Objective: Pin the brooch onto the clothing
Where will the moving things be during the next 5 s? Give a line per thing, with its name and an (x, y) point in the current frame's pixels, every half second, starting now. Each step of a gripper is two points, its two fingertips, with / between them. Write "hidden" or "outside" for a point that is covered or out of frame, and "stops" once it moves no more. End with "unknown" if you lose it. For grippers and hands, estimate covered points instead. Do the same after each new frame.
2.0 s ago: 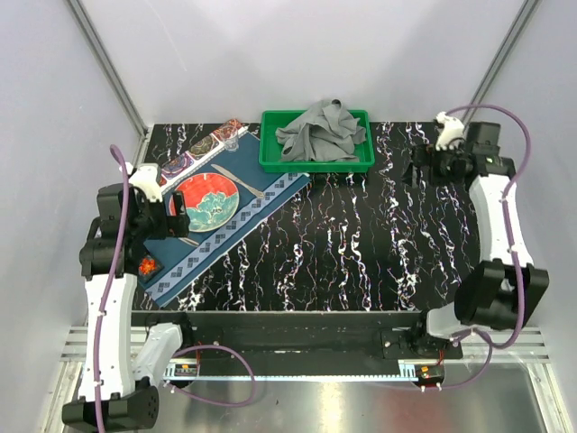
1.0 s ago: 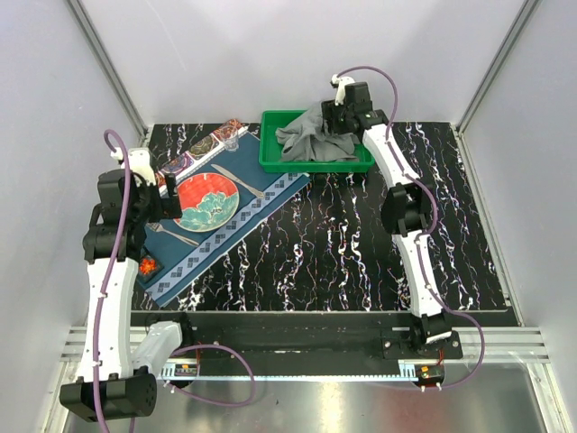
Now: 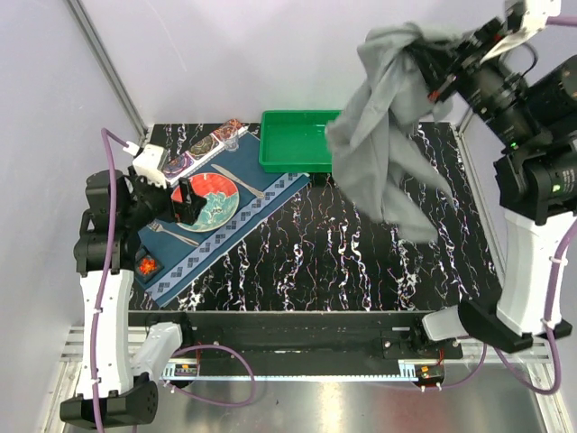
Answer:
grey button-up shirt: (388, 131) (343, 243) (350, 256) (352, 257) (357, 254) (350, 248) (345, 234) (334, 236) (331, 242) (330, 228) (329, 229)
robot's left gripper: (175, 190)/(205, 199) (201, 205)/(224, 225) (286, 221)/(295, 251) (320, 220)/(325, 253) (337, 224)/(337, 224) (221, 192)/(221, 192) (204, 197)/(204, 197) (205, 228)/(205, 228) (175, 126)/(175, 126) (195, 236)/(195, 236) (206, 274)/(206, 274)
robot's right gripper: (405, 37)/(405, 37) (354, 184)/(354, 184) (366, 216)/(370, 215) (370, 219)/(370, 219) (384, 202)/(384, 202) (458, 166)/(458, 166) (498, 149)/(498, 149) (463, 202)/(463, 202) (496, 129)/(496, 129) (460, 227)/(460, 227) (458, 256)/(458, 256)

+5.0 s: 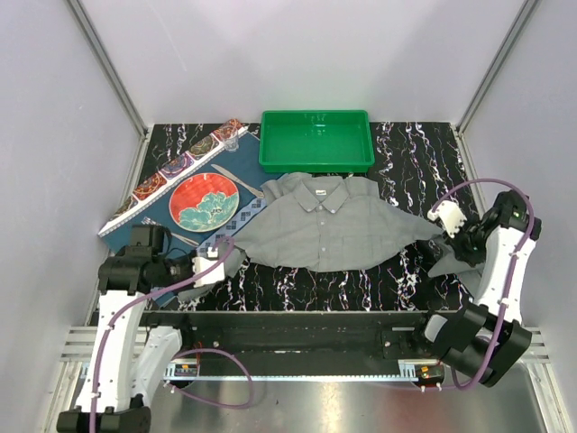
grey button-up shirt: (329, 229) (331, 232) (328, 232) (326, 233) (326, 233) (327, 225) (329, 204) (340, 159) (341, 168) (339, 197) (338, 218)
robot's left gripper: (209, 276)/(209, 276) (213, 262)/(215, 287) (243, 193)/(255, 208) (256, 199)/(269, 210) (261, 207)/(272, 218) (266, 215)/(266, 215) (258, 174)/(258, 174) (235, 140)/(235, 140) (203, 122)/(203, 122) (266, 106)/(271, 110) (231, 145)/(252, 161)
robot's right gripper: (458, 257)/(458, 257) (451, 262)/(469, 240) (393, 193)/(408, 182) (371, 201)/(386, 193) (374, 207)/(382, 203) (380, 204)/(380, 204) (399, 155)/(399, 155) (458, 82)/(458, 82) (495, 104)/(495, 104) (410, 102)/(424, 95) (408, 141)/(433, 129)

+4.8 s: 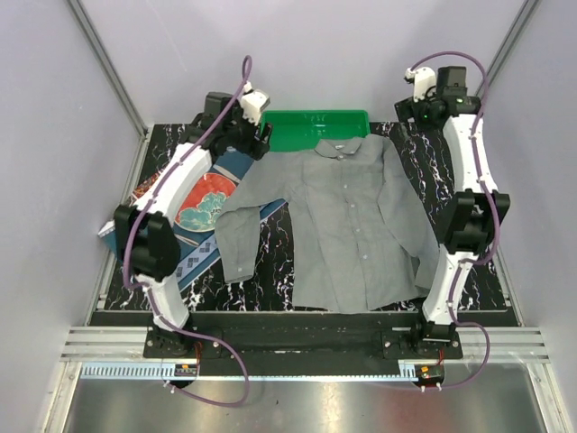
grey button-up shirt: (337, 217) (340, 220) (341, 220) (341, 220) (343, 218) (332, 217) (323, 217) (319, 217) (319, 217) (320, 217) (323, 214)
robot's left gripper: (248, 135)/(268, 148) (212, 217)/(231, 234) (214, 247)/(232, 252) (219, 255)/(234, 253) (214, 223)/(214, 223) (146, 145)/(146, 145) (133, 164)/(135, 167) (142, 154)/(167, 179) (193, 182)/(217, 207) (202, 194)/(223, 218) (269, 246)/(270, 264)
robot's right gripper: (403, 134)/(428, 123) (399, 202)/(421, 191) (396, 218)/(417, 207) (398, 216)/(420, 205) (398, 214)/(419, 203) (386, 239)/(403, 229) (383, 245)/(399, 236) (394, 267)/(412, 251) (377, 286)/(393, 265) (394, 267)/(394, 267) (463, 194)/(463, 194)

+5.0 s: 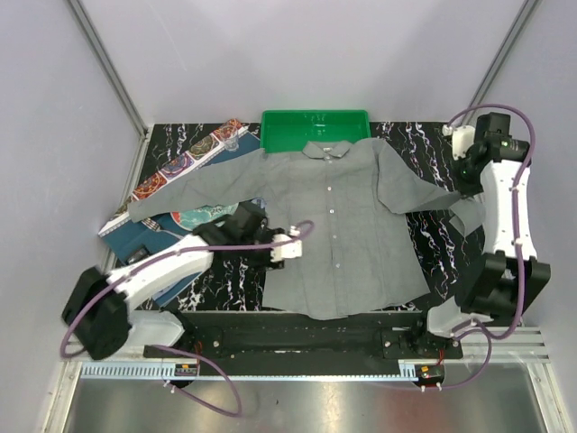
robot's left gripper: (275, 252)/(275, 268) (276, 268)/(276, 268) (262, 269)/(262, 269) (257, 270)/(257, 274) (269, 253)/(269, 258) (257, 263)/(257, 266) (256, 263)/(256, 266) (255, 262)/(255, 266) (253, 261)/(253, 265) stops
robot's right gripper: (465, 196)/(465, 196) (504, 169)/(504, 169) (514, 165)/(517, 163) (474, 178)/(498, 162) (388, 230)/(402, 221) (452, 201)/(477, 195) (475, 202)/(501, 196) (481, 212)/(500, 209) (499, 222)/(499, 222) (491, 254)/(491, 254) (491, 274)/(503, 264)

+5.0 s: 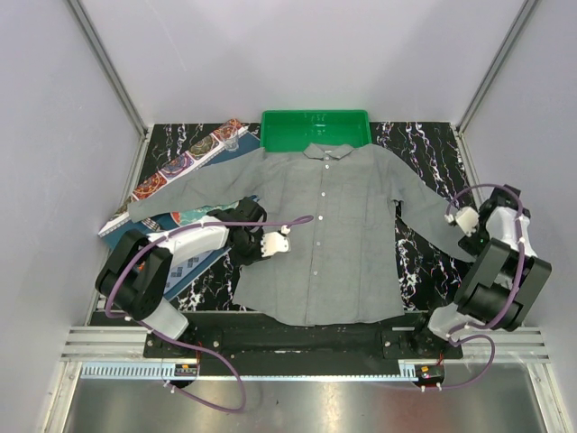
robot's left gripper: (249, 260)/(249, 264) (249, 233)/(254, 253) (198, 168)/(227, 186) (184, 227)/(207, 248) (163, 237)/(187, 254) (159, 250)/(178, 266) (171, 256)/(181, 279) (244, 281)/(234, 305) (254, 299)/(236, 318) (248, 310)/(248, 310) (287, 231)/(287, 231)
robot's right gripper: (492, 271)/(507, 257) (456, 230)/(481, 213) (380, 211)/(400, 194) (333, 243)/(344, 220) (301, 263)/(310, 243) (302, 278)/(306, 255) (310, 287)/(315, 264) (394, 314)/(395, 288) (400, 314)/(396, 291) (397, 303)/(396, 282) (401, 268)/(407, 249)

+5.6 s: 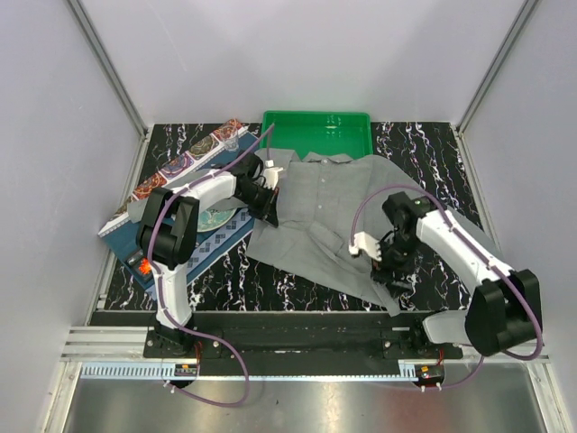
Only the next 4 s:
grey button-up shirt: (326, 215) (326, 215) (326, 215) (326, 215) (323, 223) (321, 237) stops
robot's left gripper: (278, 226)/(278, 226) (275, 226)/(275, 226) (271, 227)/(271, 227) (249, 256)/(249, 256) (236, 293)/(236, 293) (237, 312)/(229, 321) (240, 289)/(233, 303) (229, 248)/(232, 264) (228, 241)/(233, 256)
robot's right gripper: (393, 295)/(390, 272) (377, 305)/(384, 285) (378, 284)/(378, 284) (375, 298)/(375, 298) (376, 322)/(376, 322) (380, 345)/(365, 324) (360, 294)/(359, 274) (345, 295)/(354, 284) (345, 298)/(355, 290)

